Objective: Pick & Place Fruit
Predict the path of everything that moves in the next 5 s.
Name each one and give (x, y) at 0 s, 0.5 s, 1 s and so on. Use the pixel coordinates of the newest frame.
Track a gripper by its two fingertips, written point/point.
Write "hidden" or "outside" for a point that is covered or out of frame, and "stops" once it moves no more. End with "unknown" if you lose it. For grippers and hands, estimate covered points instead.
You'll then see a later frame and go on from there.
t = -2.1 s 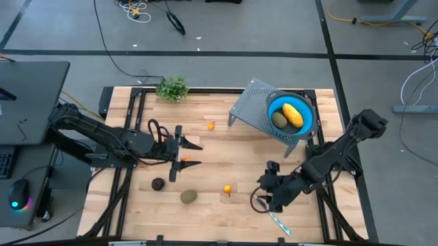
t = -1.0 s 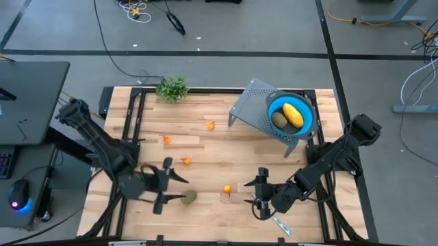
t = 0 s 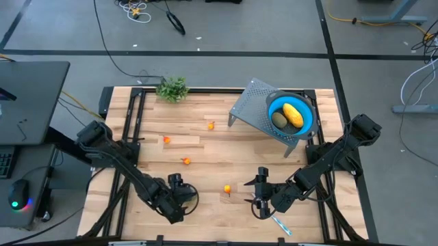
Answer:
brown kiwi: (188, 197) (188, 197) (188, 197) (188, 196) (195, 194) (214, 187) (229, 183) stops
robot's left gripper: (186, 190)/(187, 207) (186, 187)/(188, 204) (184, 186)/(186, 202) (187, 190)/(188, 202) (194, 187)/(195, 199) (220, 187)/(220, 199) (230, 180)/(229, 191) (229, 181)/(228, 192) stops
robot's right gripper: (245, 200)/(245, 185) (244, 199)/(245, 185) (244, 199)/(244, 185) (244, 199)/(244, 184) (242, 197)/(242, 183) (237, 201)/(234, 186) (236, 197)/(233, 184) (231, 195)/(228, 180) (229, 193)/(227, 178) stops

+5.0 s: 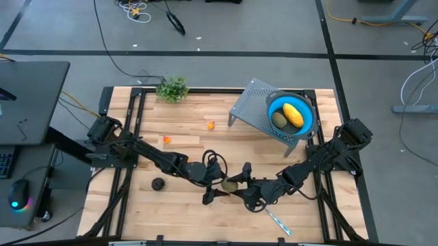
brown kiwi: (229, 184) (240, 169) (266, 128) (284, 101) (290, 110) (293, 124) stops
robot's left gripper: (229, 180)/(228, 195) (222, 166)/(223, 185) (220, 168)/(222, 188) (220, 167)/(222, 187) (221, 167)/(223, 186) (221, 167)/(222, 187) (221, 168)/(222, 188) (217, 169)/(218, 189) (213, 167)/(213, 188) (209, 169)/(206, 190) (207, 168)/(204, 189)
robot's right gripper: (229, 191)/(227, 180) (236, 176)/(239, 167) (260, 125)/(270, 117) (278, 104)/(290, 98) (284, 103)/(297, 98) (280, 106)/(296, 100) (253, 150)/(257, 135) (236, 188)/(236, 172) (229, 192)/(230, 177) stops

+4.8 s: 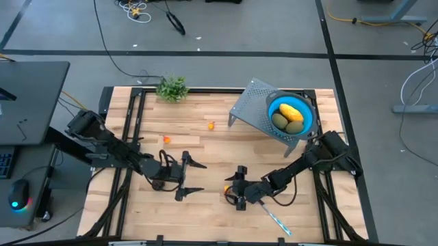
small orange cherry: (227, 189) (227, 189) (231, 183) (237, 172) (258, 144) (279, 115) (276, 123) stops
small orange cherry: hidden hidden hidden (186, 161) (186, 161) (186, 161) (186, 161) (186, 161) (186, 161) (187, 155) (188, 148)
robot's left gripper: (207, 168)/(204, 189) (208, 166)/(206, 186) (208, 163)/(207, 184) (208, 164)/(207, 184) (208, 164)/(207, 184) (208, 164)/(207, 184) (208, 162)/(207, 182) (203, 155)/(206, 174) (185, 147)/(191, 162) (182, 146)/(187, 161) (182, 142)/(188, 157)
robot's right gripper: (225, 194)/(226, 180) (227, 192)/(228, 181) (227, 192)/(228, 185) (237, 169)/(239, 162) (266, 126)/(271, 120) (274, 118)/(280, 112) (269, 120)/(277, 111) (248, 161)/(249, 148) (241, 192)/(239, 179) (239, 198)/(238, 185) (239, 198)/(238, 186)

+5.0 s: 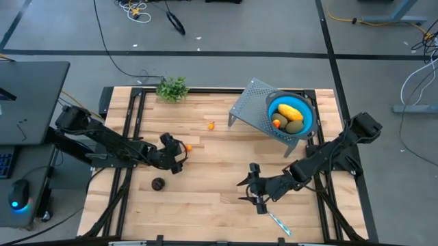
small orange cherry: (188, 148) (188, 148) (188, 148) (188, 146) (187, 145) (187, 146) (193, 155) (204, 169) (214, 176) (219, 174) (220, 173)
robot's left gripper: (182, 142)/(188, 157) (178, 135)/(186, 149) (179, 135)/(187, 150) (182, 136)/(190, 150) (187, 138)/(194, 152) (187, 142)/(192, 151) (193, 151)/(194, 155) (209, 169)/(208, 175) (221, 177)/(219, 183) (225, 174)/(224, 179) (226, 172)/(225, 177)
robot's right gripper: (239, 198)/(238, 186) (239, 198)/(237, 186) (239, 198)/(237, 186) (239, 198)/(237, 186) (239, 198)/(237, 186) (239, 198)/(237, 186) (236, 195)/(236, 182) (227, 201)/(225, 188) (225, 198)/(223, 186) (221, 189)/(221, 177) (218, 183)/(218, 171)

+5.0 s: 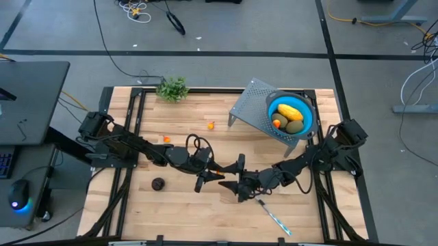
small orange cherry: (220, 173) (220, 173) (220, 174) (220, 174) (223, 172) (241, 155) (259, 120) (280, 98) (285, 94) (284, 104) (286, 111)
robot's left gripper: (226, 172)/(225, 177) (226, 172)/(225, 178) (226, 172)/(225, 178) (226, 170)/(225, 178) (224, 166)/(221, 180) (220, 159)/(220, 174) (218, 160)/(219, 175) (218, 160)/(218, 175) (218, 160)/(219, 175) (218, 160)/(219, 175) (216, 154)/(218, 169)
robot's right gripper: (218, 183)/(218, 171) (218, 181)/(217, 170) (217, 179)/(217, 171) (218, 179)/(217, 172) (220, 176)/(220, 169) (239, 154)/(243, 149) (253, 120)/(259, 115) (277, 95)/(285, 91) (282, 92)/(290, 87) (279, 107)/(285, 100) (281, 112)/(288, 104)

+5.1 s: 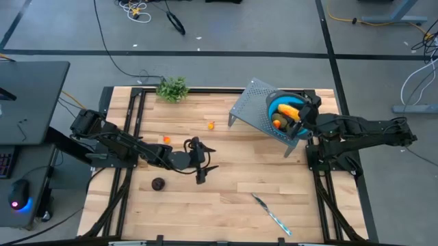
dark purple round fruit: (158, 184) (158, 184) (158, 184) hidden hidden hidden hidden hidden hidden (204, 160) (214, 153)
robot's left gripper: (216, 151)/(218, 166) (212, 158)/(214, 172) (192, 170)/(194, 186) (165, 180)/(169, 194) (154, 173)/(160, 190) (152, 174)/(159, 189) (154, 171)/(161, 185) (154, 175)/(159, 185) (194, 167)/(198, 180) (204, 148)/(207, 161) (217, 143)/(220, 154)
robot's right gripper: (280, 112)/(288, 103) (266, 146)/(265, 134) (256, 182)/(252, 169) (256, 188)/(251, 175) (255, 188)/(250, 174) (254, 186)/(249, 173) (253, 185)/(249, 171) (253, 185)/(249, 171) (248, 184)/(244, 170) (235, 171)/(234, 157) (233, 166)/(231, 153)

